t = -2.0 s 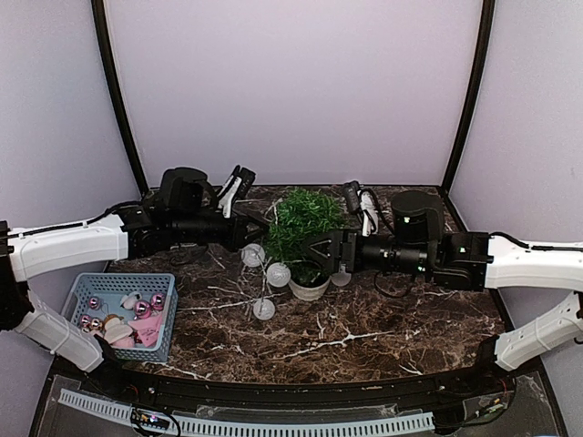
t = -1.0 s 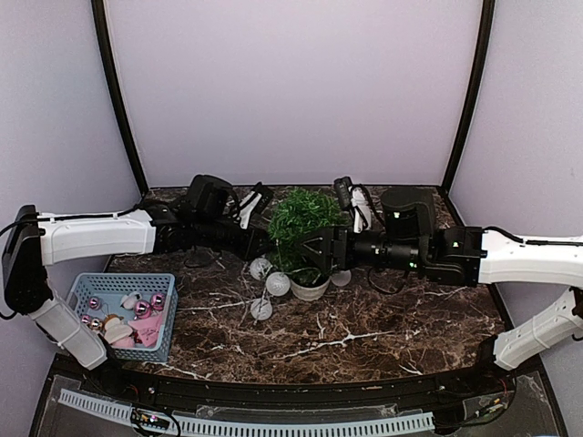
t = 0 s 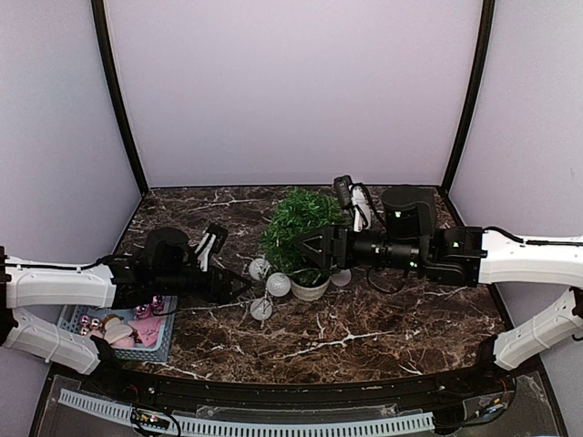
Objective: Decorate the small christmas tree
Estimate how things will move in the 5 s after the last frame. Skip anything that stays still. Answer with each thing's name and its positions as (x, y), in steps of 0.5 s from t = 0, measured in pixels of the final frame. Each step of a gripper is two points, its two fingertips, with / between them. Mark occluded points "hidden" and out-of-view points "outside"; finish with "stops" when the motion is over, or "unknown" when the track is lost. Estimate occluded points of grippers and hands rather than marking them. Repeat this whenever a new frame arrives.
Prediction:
string lights with white balls: (281, 282) (276, 282) (263, 272) (249, 241) (263, 231) (269, 231) (287, 220) (309, 207) (316, 218) (330, 230) (335, 249)
left gripper: (251, 283)/(250, 287) (231, 266)/(229, 269) (193, 227)/(191, 232) (192, 153)/(190, 158) (218, 125)/(216, 130) (237, 121)/(235, 126) (251, 133)/(249, 138) (265, 154)/(263, 159) (292, 185)/(290, 190) (306, 208)/(302, 213) (299, 208)/(296, 213)
right gripper: (295, 239)/(296, 244) (301, 232)/(301, 237) (302, 219)/(303, 225) (280, 170)/(280, 175) (246, 166)/(248, 171) (239, 162)/(241, 166) (267, 134)/(268, 138) (308, 104)/(310, 108) (339, 124)/(341, 129) (365, 150)/(366, 155) (392, 201)/(392, 206)

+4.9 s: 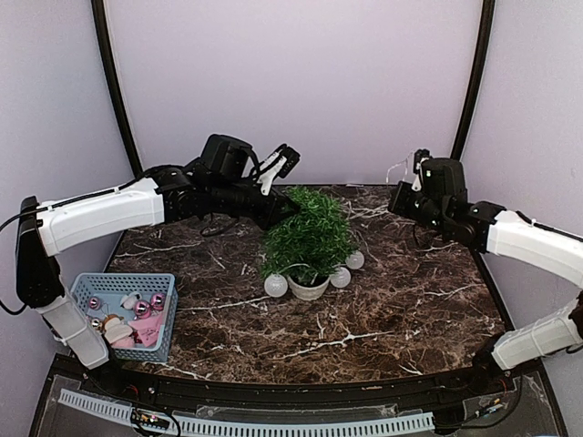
small green potted tree: (309, 242) (292, 242) (282, 243) (272, 243) (263, 244) stops
string lights with white balls: (337, 246) (328, 260) (314, 259) (301, 257) (287, 255) (294, 253) (302, 251) (309, 249) (311, 254) (307, 261) (307, 261)
left gripper: (302, 208)/(299, 212) (290, 210)/(287, 215) (279, 211)/(276, 216) (268, 212)/(265, 217) (257, 212)/(254, 218) (254, 209)/(251, 214) (250, 206)/(248, 211) (247, 202)/(244, 208) (267, 199)/(263, 205) (303, 192)/(299, 199) (353, 250)/(349, 256)
right gripper: (390, 191)/(390, 197) (398, 230)/(399, 235) (370, 233)/(372, 238) (342, 235)/(344, 242) (313, 238)/(317, 246) (343, 233)/(346, 240) (375, 228)/(377, 233) (406, 222)/(407, 227) (401, 222)/(402, 227) (395, 221)/(395, 226) (394, 219)/(395, 224)

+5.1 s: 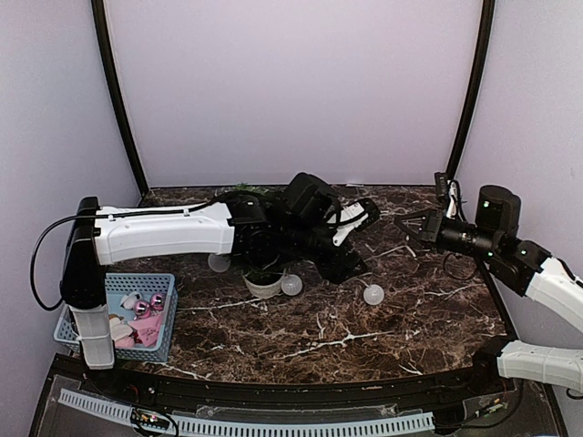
string lights with white balls: (307, 260) (305, 259) (298, 261) stops
left gripper: (367, 267)/(363, 272) (357, 256)/(353, 260) (340, 260)/(337, 265) (335, 270)/(331, 274) (335, 273)/(331, 277) (330, 266)/(326, 271) (323, 249)/(319, 255) (315, 233)/(313, 239) (309, 226)/(307, 232) stops
right gripper: (394, 218)/(394, 223) (400, 231)/(401, 235) (371, 234)/(372, 239) (341, 247)/(343, 254) (324, 266)/(329, 276) (322, 266)/(327, 275) (323, 263)/(326, 270) (324, 260)/(325, 265) (323, 261)/(324, 264) (334, 275)/(336, 279) (366, 280)/(368, 285)

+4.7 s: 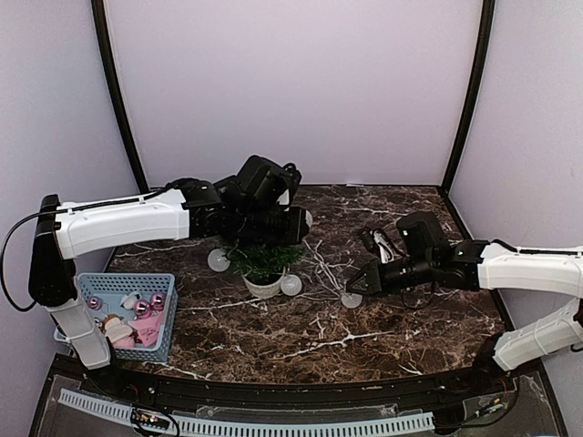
small green potted tree: (262, 241) (264, 242) (264, 241) (264, 240) (264, 240) (264, 240) (266, 240) (267, 240) (274, 239) stops
string lights with white balls: (295, 264) (302, 263) (310, 263) (305, 266) (298, 268) (299, 266) (312, 259) (324, 252) (328, 248) (310, 261) (307, 263)
left gripper: (309, 227)/(307, 233) (311, 231)/(310, 237) (309, 227)/(307, 233) (308, 224)/(306, 230) (309, 224)/(307, 230) (309, 224)/(307, 230) (313, 222)/(311, 228) (316, 220)/(314, 225) (311, 214)/(310, 220) (310, 221)/(308, 227) (311, 223)/(309, 229)
right gripper: (345, 286)/(347, 290) (386, 275)/(388, 279) (419, 267)/(420, 271) (385, 262)/(386, 266) (324, 260)/(325, 264) (318, 242)/(319, 246) (384, 220)/(385, 224) (446, 199)/(447, 202) (445, 184)/(447, 188) (397, 255)/(398, 259) (344, 277)/(345, 282)

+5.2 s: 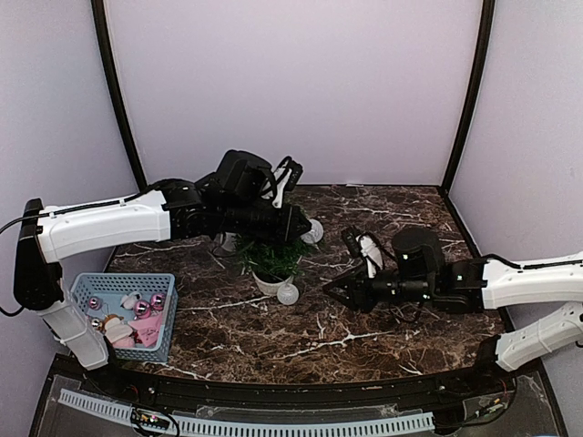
string lights with white balls: (306, 264) (305, 265) (305, 265) (305, 267) (308, 273) (330, 268) (311, 267) (308, 267) (309, 274) (312, 283) (309, 288)
left gripper: (312, 224)/(310, 229) (312, 224)/(310, 229) (312, 224)/(310, 229) (311, 223)/(309, 229) (309, 224)/(308, 229) (308, 223)/(306, 229) (310, 223)/(308, 229) (307, 218)/(305, 223) (297, 216)/(293, 224) (286, 216)/(278, 227) (277, 254)/(289, 278)
right gripper: (322, 287)/(323, 291) (310, 281)/(312, 286) (314, 273)/(316, 278) (332, 256)/(333, 261) (401, 205)/(402, 211) (457, 207)/(457, 214) (384, 273)/(386, 279) (345, 283)/(347, 288) (336, 281)/(338, 286) (338, 276)/(339, 280) (323, 281)/(324, 287)

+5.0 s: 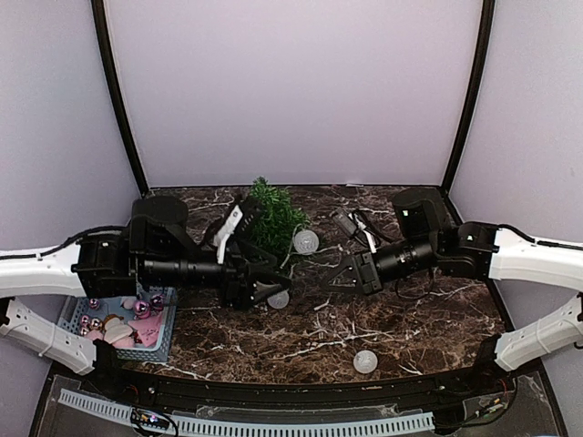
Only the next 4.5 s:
string lights with white balls: (309, 289) (289, 286) (286, 286) (277, 286) (266, 287) (246, 270) (246, 268) (250, 261) (255, 255) (260, 253)
left gripper: (277, 259)/(291, 284) (305, 294)/(329, 322) (309, 293)/(321, 305) (273, 294)/(277, 301) (226, 295)/(224, 300) (202, 253)/(200, 258) (218, 257)/(215, 262) (215, 227)/(213, 231) (221, 210)/(219, 214) (231, 204)/(229, 209)
right gripper: (321, 282)/(322, 288) (301, 260)/(302, 264) (297, 253)/(298, 257) (302, 254)/(303, 258) (311, 256)/(312, 260) (308, 229)/(310, 234) (284, 231)/(286, 237) (265, 198)/(266, 204) (252, 185)/(254, 190) (238, 181)/(239, 186)

